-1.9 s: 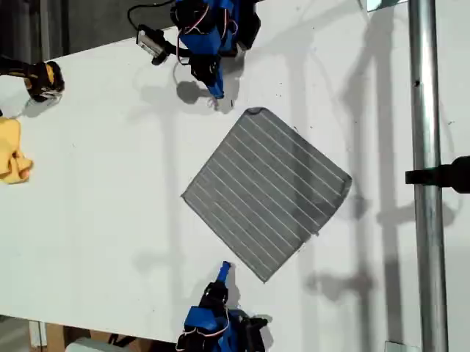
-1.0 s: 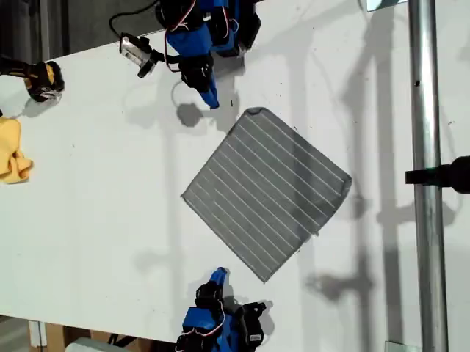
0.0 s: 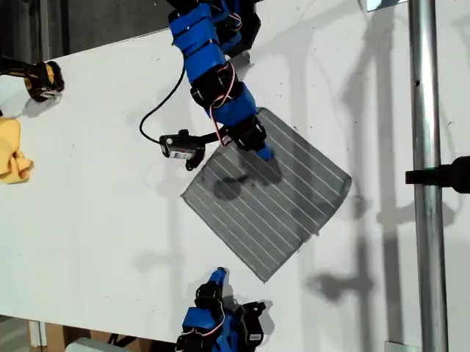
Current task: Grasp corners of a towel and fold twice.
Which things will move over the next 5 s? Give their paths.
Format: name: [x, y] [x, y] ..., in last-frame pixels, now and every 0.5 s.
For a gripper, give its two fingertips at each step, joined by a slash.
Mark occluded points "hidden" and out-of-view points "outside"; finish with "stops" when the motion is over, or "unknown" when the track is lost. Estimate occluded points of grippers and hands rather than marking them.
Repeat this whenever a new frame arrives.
grey striped towel: [265, 192] [265, 192] [265, 192] [265, 192] [266, 191] [267, 189] [263, 181] [258, 173] stops
robot's right gripper: [265, 155]/[265, 155] [297, 166]/[297, 166] [323, 171]/[323, 171] [327, 184]/[327, 184] [336, 184]/[336, 184] [333, 165]/[333, 165] [321, 139]/[321, 139] [298, 118]/[298, 118] [296, 132]/[301, 137] [293, 132]/[306, 147] [293, 115]/[309, 133]

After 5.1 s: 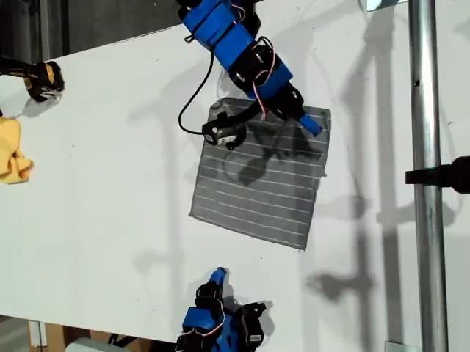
robot's left gripper: [223, 265]/[223, 266] [223, 265]/[223, 266] [223, 265]/[223, 266] [223, 265]/[223, 266] [223, 264]/[223, 264] [225, 262]/[225, 262] [249, 242]/[249, 242] [281, 237]/[280, 238] [284, 240]/[274, 245] [289, 244]/[267, 253] [293, 243]/[272, 252]
robot's right gripper: [294, 113]/[310, 131] [303, 110]/[320, 128] [308, 108]/[325, 126] [308, 111]/[312, 115] [308, 114]/[309, 114] [305, 119]/[306, 119] stops

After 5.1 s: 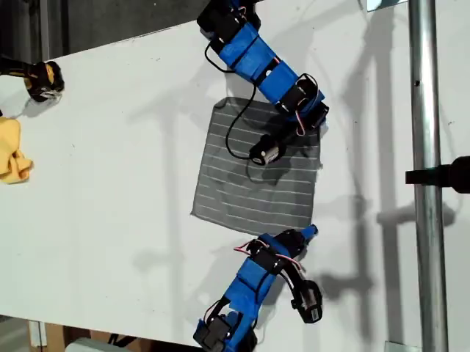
robot's left gripper: [294, 242]/[273, 252] [293, 240]/[276, 250] [291, 239]/[283, 243] [287, 238]/[286, 238] [285, 240]/[283, 241] [288, 248]/[265, 260] [283, 247]/[257, 259] [283, 244]/[258, 257] [284, 240]/[261, 254] [287, 236]/[276, 243] [286, 237]/[286, 237]

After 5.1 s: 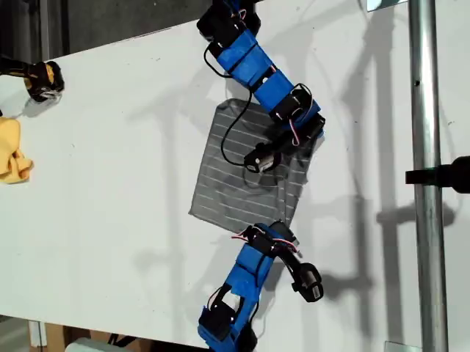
grey striped towel: [255, 169] [263, 171] [264, 173] [249, 171] [236, 169] [225, 165] [230, 166] [231, 166] stops
robot's left gripper: [287, 238]/[286, 238] [290, 241]/[290, 241] [286, 238]/[285, 238] [251, 223]/[251, 223] [221, 214]/[221, 215] [209, 212]/[209, 212] [227, 216]/[226, 216] [235, 220]/[235, 220] [233, 224]/[227, 229] [225, 233]/[213, 246] [214, 255]/[204, 270]
robot's right gripper: [306, 128]/[307, 129] [308, 132]/[308, 132] [303, 134]/[304, 134] [257, 124]/[257, 124] [221, 114]/[221, 114] [207, 107]/[207, 107] [235, 111]/[235, 111] [246, 108]/[247, 109] [248, 101]/[252, 107] [232, 92]/[243, 114] [215, 75]/[217, 97]

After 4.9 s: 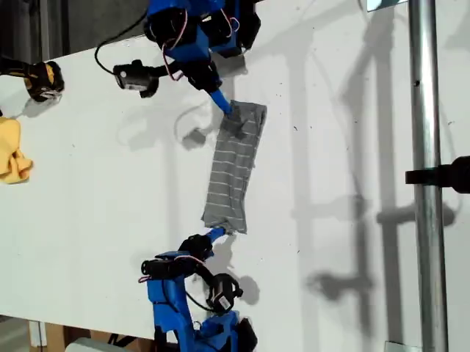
grey striped towel: [234, 167] [234, 167] [234, 167] [234, 167] [234, 167] [233, 167] [229, 163] [225, 158] [222, 156] [223, 173] [226, 178]
robot's left gripper: [215, 247]/[204, 262] [218, 268]/[213, 282] [228, 262]/[227, 265] stops
robot's right gripper: [216, 82]/[222, 105] [222, 77]/[217, 95] [230, 79]/[225, 92] [236, 88]/[231, 102] [246, 86]/[243, 111] [247, 97]/[244, 123] [233, 111]/[233, 118] [222, 84]/[222, 85] [210, 125]/[210, 126] [212, 160]/[212, 161] [227, 177]/[226, 189]

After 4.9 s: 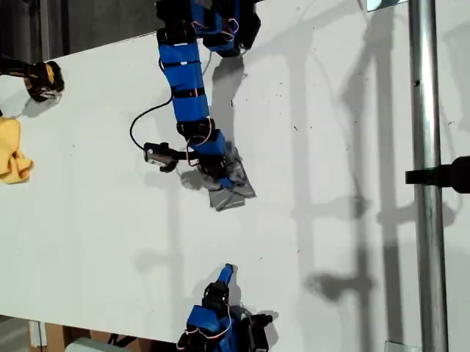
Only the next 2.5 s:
robot's right gripper: [226, 177]/[226, 184] [219, 184]/[220, 201] [186, 167]/[182, 187] [204, 109]/[204, 109] [218, 91]/[217, 93] [219, 89]/[217, 92]

